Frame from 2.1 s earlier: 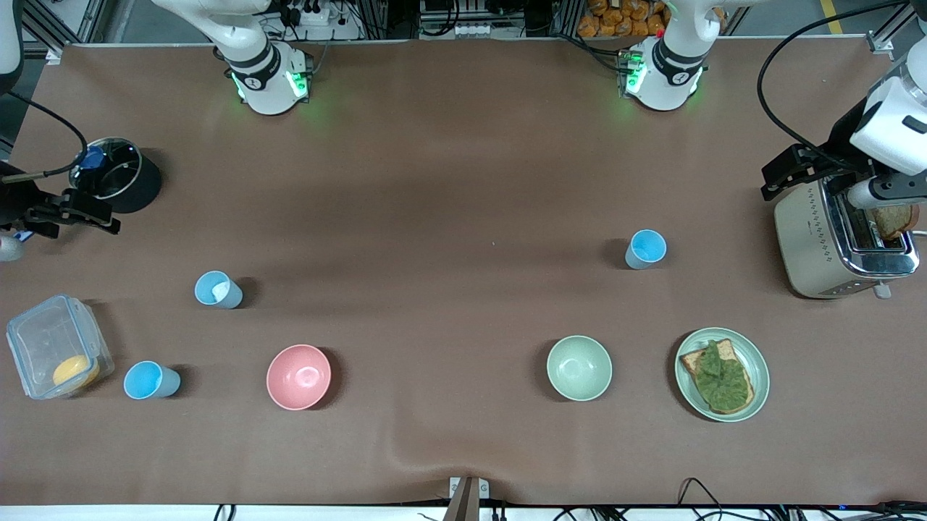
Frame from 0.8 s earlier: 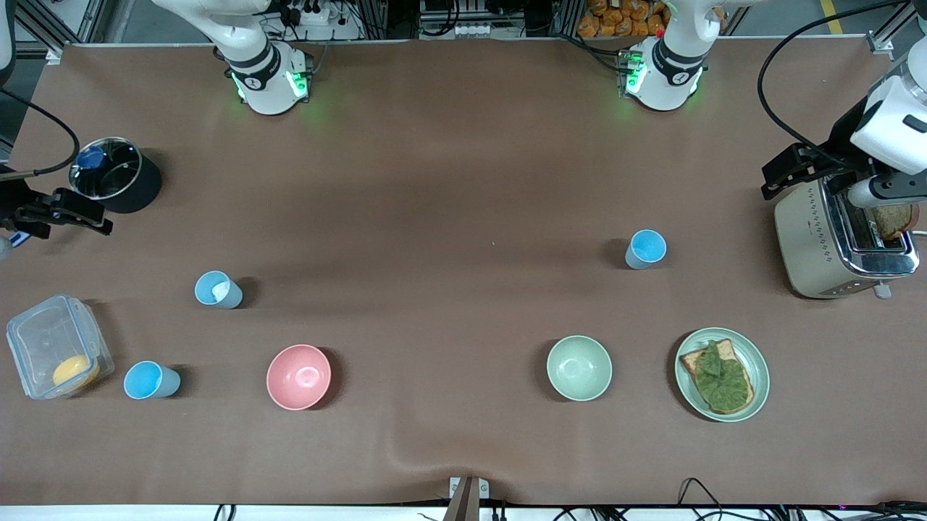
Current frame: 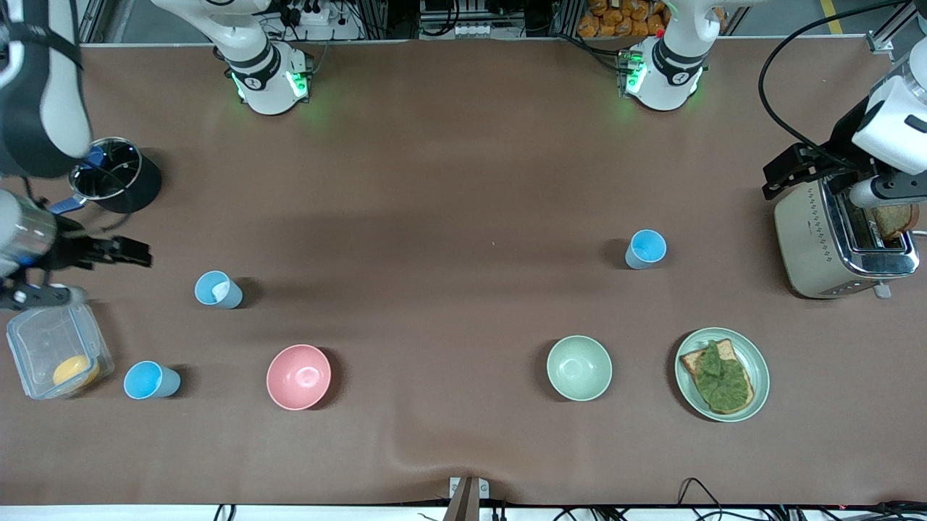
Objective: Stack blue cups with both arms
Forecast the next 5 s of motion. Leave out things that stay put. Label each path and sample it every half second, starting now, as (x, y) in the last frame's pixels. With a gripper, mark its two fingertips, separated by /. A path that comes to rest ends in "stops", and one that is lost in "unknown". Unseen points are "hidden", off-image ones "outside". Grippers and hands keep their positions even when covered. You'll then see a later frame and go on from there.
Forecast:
pale blue cup with white contents: (217, 289) (217, 289) (219, 290) (222, 292) (228, 291) (238, 287) hidden hidden hidden hidden (465, 255)
robot's right gripper: (96, 264)/(149, 262) (147, 295)/(192, 294) (205, 289)/(244, 288) (212, 286)/(244, 285) (230, 288)/(238, 288) (237, 286)/(238, 286) (353, 271)/(355, 271) (450, 263)/(451, 263) (467, 257)/(468, 257) (471, 246)/(486, 245) (428, 248)/(471, 250)

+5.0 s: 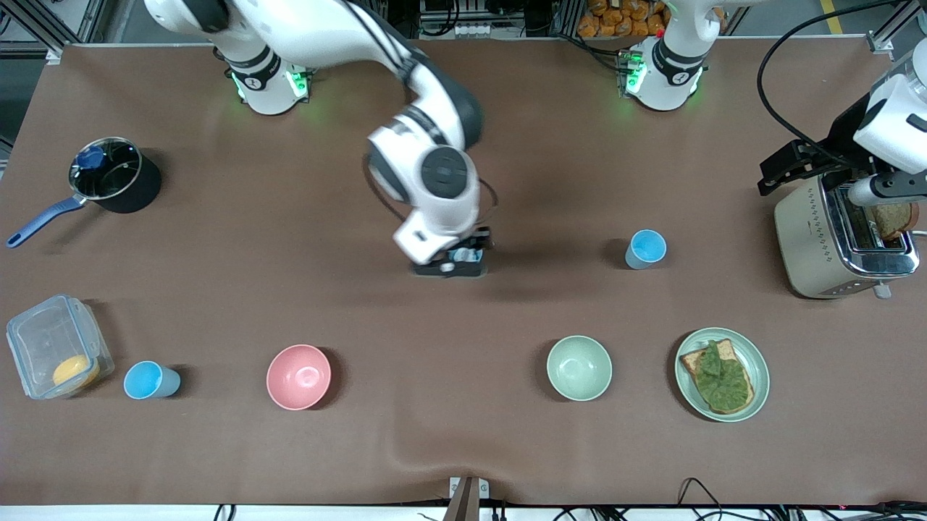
robot's left gripper: (763, 191)/(821, 187) (764, 191)/(822, 187) (764, 191)/(822, 186) (752, 194)/(810, 190) (744, 203)/(800, 199) (737, 212)/(792, 208) (740, 219)/(796, 215) (694, 235)/(745, 233) (660, 262)/(704, 263) (650, 256)/(691, 259) (650, 253)/(691, 255)
robot's right gripper: (430, 248)/(473, 249) (292, 282)/(342, 285) (172, 274)/(222, 280) (120, 238)/(172, 245) (86, 223)/(140, 229) (85, 218)/(138, 224) (98, 221)/(151, 226) (106, 223)/(160, 226) (105, 222)/(158, 226) (104, 225)/(157, 227) (89, 228)/(143, 228)

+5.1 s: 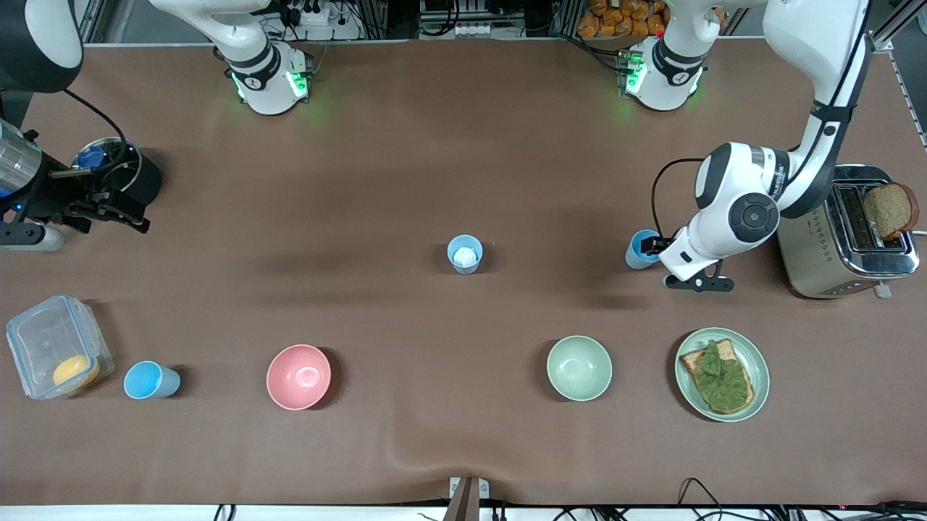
bright blue cup: (646, 249) (646, 250) (647, 253) (637, 257) (601, 251) (548, 236) (512, 237) (483, 243) (463, 248) stops
robot's left gripper: (650, 252)/(690, 254) (652, 252)/(676, 254) (662, 257)/(663, 257) (657, 261)/(659, 261) (624, 256)/(625, 257) (568, 237)/(569, 237) (516, 231)/(517, 231) (487, 243)/(489, 244) (480, 246)/(482, 246) stops
robot's right gripper: (90, 227)/(144, 227) (90, 227)/(144, 227) (89, 226)/(145, 224) (71, 222)/(128, 223) (74, 221)/(130, 221) (72, 228)/(128, 229) (70, 228)/(126, 230) (70, 229)/(126, 230) (70, 230)/(126, 231) (68, 235)/(124, 236) (60, 234)/(115, 237)

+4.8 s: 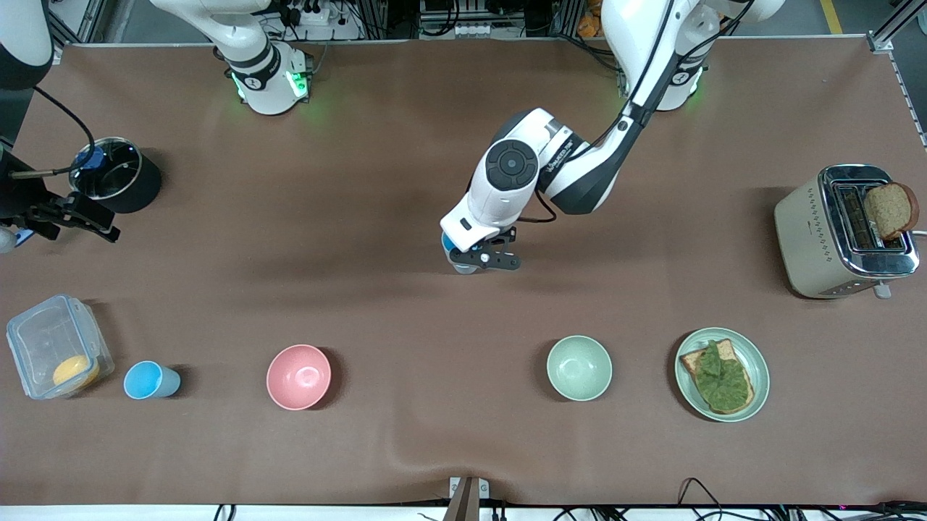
robot's left gripper: (475, 242)/(476, 242) (478, 245)/(479, 245) (482, 248)/(483, 248) (479, 247)/(486, 248) (465, 243)/(501, 247) (570, 250)/(617, 250) (704, 204)/(757, 202) (742, 189)/(799, 183) (766, 180)/(825, 170) (771, 178)/(830, 165) (771, 178)/(830, 164)
robot's right gripper: (59, 234)/(114, 237) (60, 235)/(115, 237) (58, 236)/(114, 239) (50, 238)/(109, 241) (52, 241)/(111, 243) (48, 248)/(107, 251) (43, 241)/(103, 242) (58, 218)/(116, 219) (45, 183)/(106, 183) (48, 170)/(107, 168) (47, 167)/(106, 164)

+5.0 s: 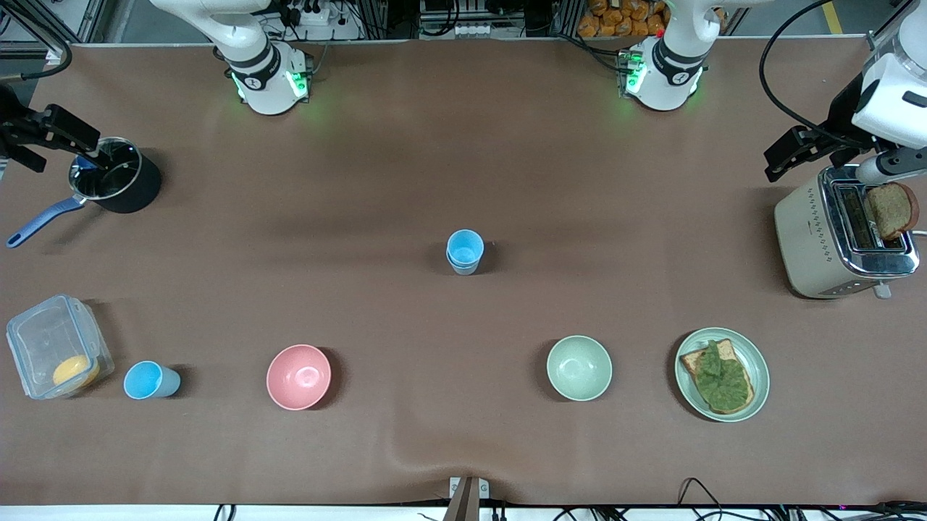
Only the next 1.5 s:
robot's right gripper: (47, 167)/(106, 164) (42, 152)/(99, 150) stops

